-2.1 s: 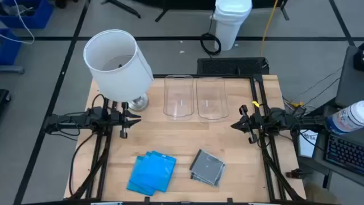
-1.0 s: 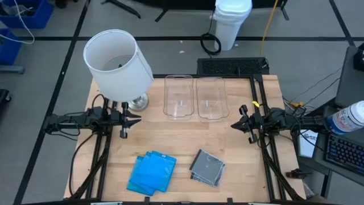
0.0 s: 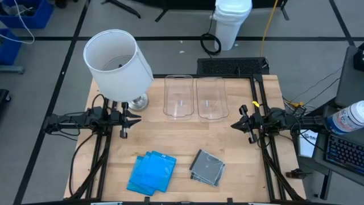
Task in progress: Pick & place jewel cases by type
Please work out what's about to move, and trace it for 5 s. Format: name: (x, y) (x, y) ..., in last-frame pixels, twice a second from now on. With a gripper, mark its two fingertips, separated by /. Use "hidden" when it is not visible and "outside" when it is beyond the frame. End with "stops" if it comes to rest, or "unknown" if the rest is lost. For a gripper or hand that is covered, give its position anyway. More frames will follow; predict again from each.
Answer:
robot's left gripper: (142, 117)/(142, 120) (142, 117)/(142, 120) (142, 117)/(142, 120) (142, 117)/(142, 120) (142, 117)/(142, 120) (142, 117)/(142, 120) (142, 117)/(142, 120) (142, 117)/(142, 120) (142, 117)/(142, 120) (142, 122)/(141, 125) (142, 125)/(141, 128)
robot's right gripper: (230, 127)/(230, 127) (230, 127)/(230, 127) (230, 127)/(230, 127) (230, 127)/(230, 127) (230, 127)/(230, 127) (230, 127)/(230, 127) (230, 127)/(230, 127) (230, 127)/(230, 127) (231, 126)/(231, 126) (230, 120)/(230, 120) (201, 135)/(200, 134)

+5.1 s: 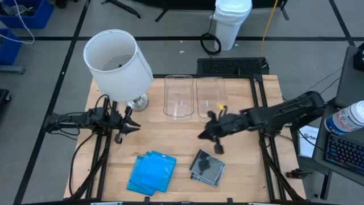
robot's left gripper: (141, 129)/(140, 131) (140, 144)/(138, 146) (141, 149)/(140, 151) (139, 156)/(137, 158) (143, 168)/(141, 171) (153, 183)/(151, 185) (153, 181)/(151, 184) (152, 179)/(150, 181) (151, 177)/(149, 179) (150, 174)/(149, 176) (151, 170)/(151, 173)
robot's right gripper: (196, 140)/(196, 139) (184, 159)/(184, 159) (181, 163)/(181, 162) (179, 167)/(179, 163) (178, 162)/(180, 155) (177, 160)/(179, 153) (176, 159)/(179, 153) (175, 161)/(178, 155) stops

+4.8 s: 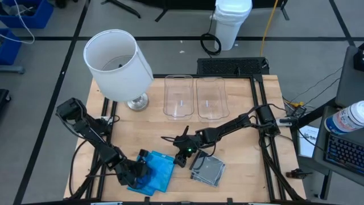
blue jewel case: (158, 171) (158, 171) (158, 171) (158, 171) (158, 172) (157, 172) (159, 165) (166, 144) (175, 116) (182, 93) (184, 82)
robot's left gripper: (151, 170)/(151, 173) (151, 170)/(150, 173) (152, 170)/(151, 173) (152, 170)/(151, 173) (152, 170)/(151, 173) (152, 170)/(151, 173) (149, 182)/(147, 185) (140, 189)/(138, 192) (142, 183)/(141, 186) (150, 175)/(148, 177) (157, 160)/(156, 163)
robot's right gripper: (173, 163)/(176, 157) (173, 161)/(176, 157) (174, 162)/(178, 158) (172, 162)/(176, 157) (171, 166)/(173, 162) (171, 163)/(172, 162) (172, 156)/(172, 155) (180, 145)/(180, 143) (191, 114)/(191, 112) (199, 86)/(199, 84) (192, 86)/(193, 84)

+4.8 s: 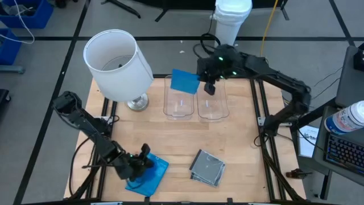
blue jewel case: (185, 81) (181, 83) (176, 85) (173, 88) (174, 94) (176, 100) (178, 104) stops
robot's left gripper: (155, 164)/(154, 166) (157, 160)/(156, 162) (157, 160)/(156, 162) (157, 160)/(156, 162) (157, 160)/(156, 162) (157, 159)/(156, 162) (159, 156)/(158, 158) stops
robot's right gripper: (195, 79)/(196, 78) (187, 85)/(187, 83) (183, 89)/(183, 88) (188, 86)/(188, 85) (188, 98)/(189, 97) (189, 99)/(190, 98) (192, 97)/(192, 96) (190, 97)/(190, 95) (188, 95)/(188, 91) (185, 100)/(185, 94) (177, 120)/(177, 113)

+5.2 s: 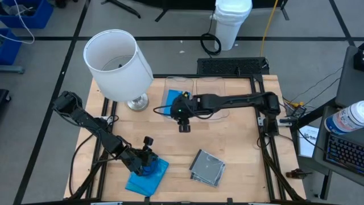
blue jewel case: (177, 104) (177, 104) (177, 104) (177, 106) (171, 109) stops
clear plastic container: (177, 99) (177, 99) (177, 99) (177, 101) (170, 103) stops
robot's right gripper: (176, 119)/(176, 112) (175, 121)/(175, 114) (175, 123)/(176, 117) (176, 124)/(176, 122) (177, 124)/(177, 124) (176, 123)/(176, 123) (175, 123)/(175, 123) (176, 126)/(176, 122) (183, 122)/(183, 116) (203, 121)/(203, 121) (205, 130)/(205, 130)

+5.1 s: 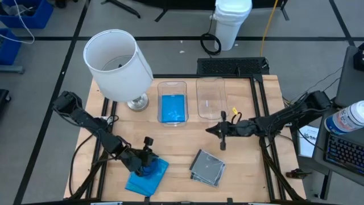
robot's left gripper: (160, 157)/(160, 159) (166, 156)/(166, 158) (189, 165)/(188, 168) (191, 170)/(190, 172) (189, 173)/(187, 175) (192, 171)/(187, 176) (193, 167)/(188, 172) (194, 167)/(189, 172) (197, 167)/(192, 170) stops
robot's right gripper: (205, 130)/(205, 130) (206, 130)/(206, 130) (215, 141)/(215, 141) (224, 153)/(224, 153) (223, 153)/(223, 153) (222, 152)/(222, 152) (222, 151)/(222, 151) (221, 151)/(221, 151) (221, 151)/(221, 151) (222, 150)/(222, 150) (224, 153)/(224, 153)

